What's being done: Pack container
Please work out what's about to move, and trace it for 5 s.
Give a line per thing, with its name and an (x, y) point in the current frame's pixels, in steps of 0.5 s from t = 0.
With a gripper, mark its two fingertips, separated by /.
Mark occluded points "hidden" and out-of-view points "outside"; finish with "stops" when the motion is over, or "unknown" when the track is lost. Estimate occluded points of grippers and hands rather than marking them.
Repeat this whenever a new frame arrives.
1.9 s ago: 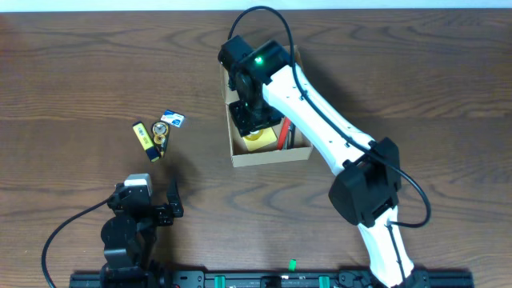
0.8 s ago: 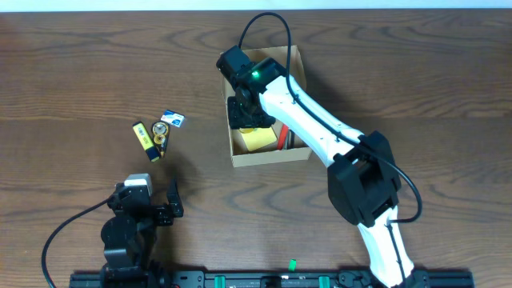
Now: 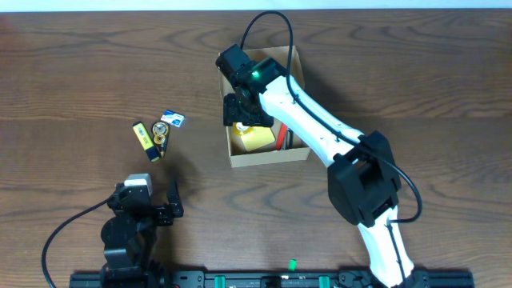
robot's left gripper: (133, 180)/(173, 178) (133, 180)/(173, 178) (133, 180)/(173, 178) (133, 180)/(173, 178) (133, 180)/(173, 178) (133, 180)/(173, 178) (133, 179)/(173, 178) (142, 175)/(178, 171) (107, 158)/(147, 143) (95, 122)/(133, 106) (109, 131)/(142, 113)
robot's right gripper: (231, 122)/(256, 123) (248, 78)/(279, 82) (307, 54)/(350, 57) (318, 74)/(352, 66) (309, 98)/(350, 74) (324, 150)/(364, 123) (327, 158)/(366, 133) stops

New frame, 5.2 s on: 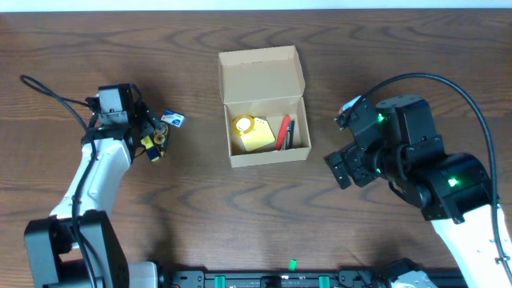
yellow highlighter with dark cap: (146, 142) (146, 142) (146, 142) (146, 142) (147, 142) (146, 144) (146, 142) (156, 108) (203, 98) (236, 110) (258, 111)
robot's left gripper: (112, 136)/(143, 116) (118, 139)/(147, 118) (118, 138)/(147, 121) (121, 138)/(146, 123) (130, 139)/(147, 129) (136, 136)/(142, 133) (133, 136)/(138, 132) (147, 96)/(153, 92) (201, 83)/(207, 81) (242, 94)/(249, 95) (270, 102)/(272, 109)

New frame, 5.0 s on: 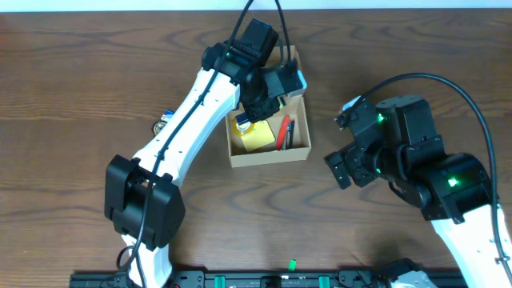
yellow highlighter with dark cap: (258, 111) (261, 126) (262, 141) (262, 142) hidden hidden hidden hidden hidden hidden hidden
robot's left gripper: (270, 102)/(272, 109) (273, 120)/(274, 126) (274, 134)/(275, 140) (275, 136)/(275, 142) (275, 132)/(275, 146) (272, 117)/(275, 133) (196, 59)/(213, 77) (141, 89)/(165, 93) (154, 109)/(175, 109) (151, 113)/(172, 114) (150, 129)/(172, 129)

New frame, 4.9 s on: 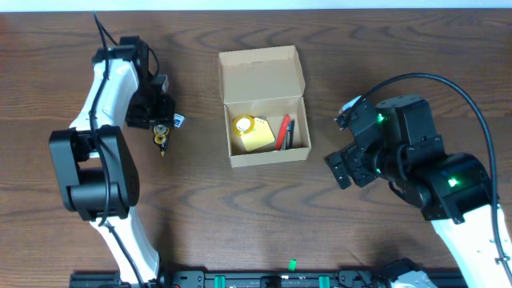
correction tape dispenser: (161, 136) (161, 136) (161, 136) (167, 131) (198, 108) (230, 86) (258, 89) (276, 112) (277, 119) stops
robot's left gripper: (150, 125)/(172, 126) (149, 135)/(172, 136) (149, 135)/(171, 135) (154, 135)/(165, 134) (154, 84)/(166, 86) (223, 59)/(233, 69) (254, 82)/(260, 94) (274, 103)/(276, 115) (278, 109)/(278, 121) (276, 104)/(276, 122) (276, 99)/(278, 123)

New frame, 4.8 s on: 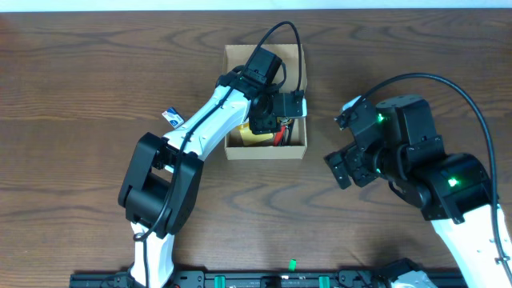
robot's left gripper: (276, 101)/(277, 125) (264, 87)/(270, 107) (203, 85)/(221, 95) (166, 103)/(187, 99) (155, 102)/(179, 104) (171, 97)/(188, 116) (165, 107)/(183, 130) (161, 104)/(183, 128) (162, 101)/(184, 124) (165, 103)/(185, 121) (169, 111)/(181, 122)

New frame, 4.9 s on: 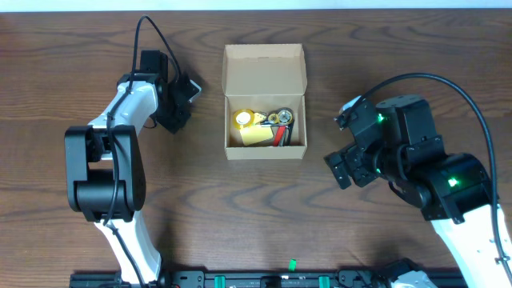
robot's left gripper: (169, 110)/(181, 122) (167, 111)/(179, 121) (179, 82)/(194, 93) (234, 94)/(249, 105) (244, 114)/(259, 119) (241, 124)/(256, 127) (237, 118)/(253, 121) (232, 116)/(255, 121) (238, 83)/(258, 89) (164, 10)/(183, 14) (127, 30)/(137, 30)

